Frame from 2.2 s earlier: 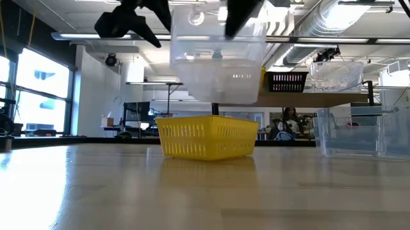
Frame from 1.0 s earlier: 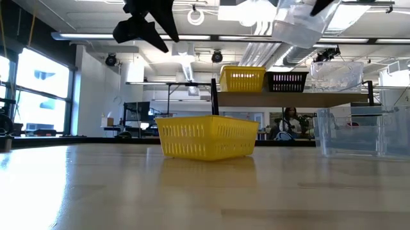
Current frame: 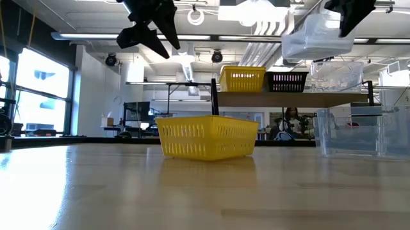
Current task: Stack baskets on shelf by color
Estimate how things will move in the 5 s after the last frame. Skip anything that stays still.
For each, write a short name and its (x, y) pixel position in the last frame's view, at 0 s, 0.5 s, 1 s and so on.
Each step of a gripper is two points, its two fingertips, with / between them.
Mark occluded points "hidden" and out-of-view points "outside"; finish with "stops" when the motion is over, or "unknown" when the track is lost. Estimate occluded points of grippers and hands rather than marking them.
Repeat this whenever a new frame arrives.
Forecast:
clear plastic bin: (319, 36) (322, 51) (323, 52) (338, 31) (335, 54) (327, 57) (325, 59) (327, 60) (332, 72) stops
robot's left gripper: (170, 58)/(179, 51) (172, 57)/(181, 49) (172, 58)/(181, 49) (172, 59)/(181, 51) (172, 60)/(181, 52) (172, 60)/(181, 53) (172, 60)/(181, 53) (172, 60)/(181, 53) (172, 60)/(181, 53) (169, 59)/(177, 51) (159, 59)/(165, 52)
robot's right gripper: (342, 38)/(342, 38) (342, 48)/(342, 48) (342, 49)/(342, 49) (353, 32)/(353, 32) (355, 48)/(355, 48) (346, 53)/(346, 53) (344, 56)/(344, 56) (344, 56)/(343, 56) (348, 54)/(344, 55) (349, 45)/(350, 47) (351, 14)/(355, 21)

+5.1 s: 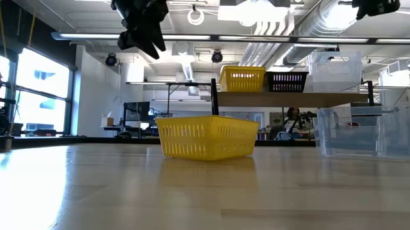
robot's right gripper: (356, 9)/(359, 16) outside outside outside outside outside outside outside outside outside outside

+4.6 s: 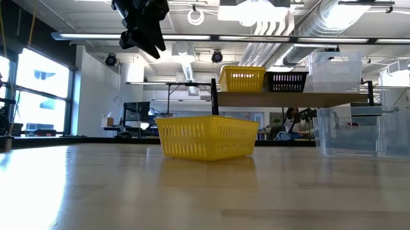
black slotted basket: hidden hidden (238, 13) (237, 15) (250, 17) (263, 29) (270, 48) (272, 50) (272, 50) (282, 63) (286, 69)
robot's left gripper: (159, 58)/(165, 52) (159, 58)/(164, 52) (159, 59)/(164, 54) (159, 59)/(163, 55) (159, 59)/(163, 55) (157, 63)/(161, 60) (154, 66)/(159, 63) stops
robot's right gripper: outside outside outside outside (256, 1)/(256, 1) (269, 30)/(269, 30) (275, 43)/(275, 43) (278, 45)/(278, 45) (274, 43)/(274, 43) (284, 58)/(284, 58) (290, 65)/(290, 65)

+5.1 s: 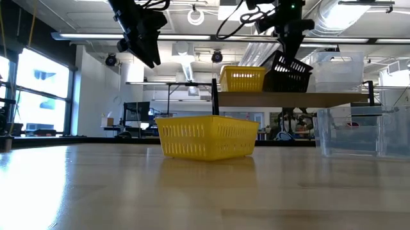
black slotted basket: (286, 70) (286, 72) (285, 73) (285, 73) (285, 73) (285, 73) (279, 73) (276, 66) (279, 71) (281, 75) (283, 79)
robot's right gripper: (290, 65)/(290, 65) (292, 66)/(290, 65) (280, 51)/(280, 51) (271, 41)/(276, 43) (267, 52)/(274, 55) (269, 64)/(275, 66) (268, 65)/(268, 65) (267, 58)/(267, 58) (270, 61)/(270, 61) (272, 72)/(272, 72) (267, 71)/(272, 71)

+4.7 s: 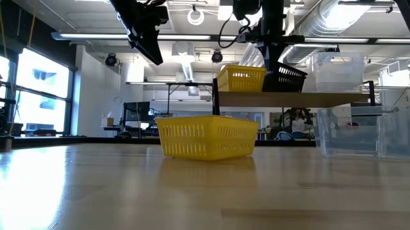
robot's right gripper: (270, 72)/(270, 72) (268, 68)/(273, 68) (278, 67)/(281, 67) (281, 70)/(281, 70) (282, 71)/(283, 71) (283, 72)/(284, 72) (283, 72)/(284, 72) (281, 68)/(281, 68) (294, 67)/(295, 67) (292, 74)/(292, 74) (299, 76)/(299, 76)

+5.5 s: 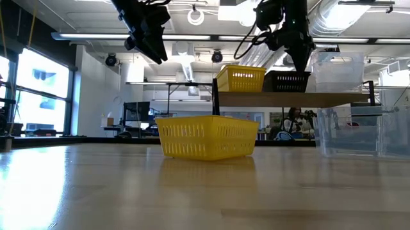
robot's left gripper: (161, 63)/(166, 61) (162, 63)/(166, 61) (154, 63)/(159, 64) (149, 66)/(153, 67) (150, 67)/(154, 68) (151, 66)/(156, 67) (151, 68)/(155, 67) (147, 66)/(148, 64) (128, 67)/(131, 63) (95, 59)/(98, 55) (25, 28)/(31, 17)
robot's right gripper: (301, 75)/(301, 75) (270, 54)/(270, 54) (236, 40)/(236, 40) (230, 63)/(230, 64) (226, 70)/(226, 71) (219, 67)/(219, 68) (224, 54)/(224, 54) (246, 57)/(246, 57) (270, 49)/(270, 49) (279, 19)/(279, 19) (279, 16)/(279, 16)

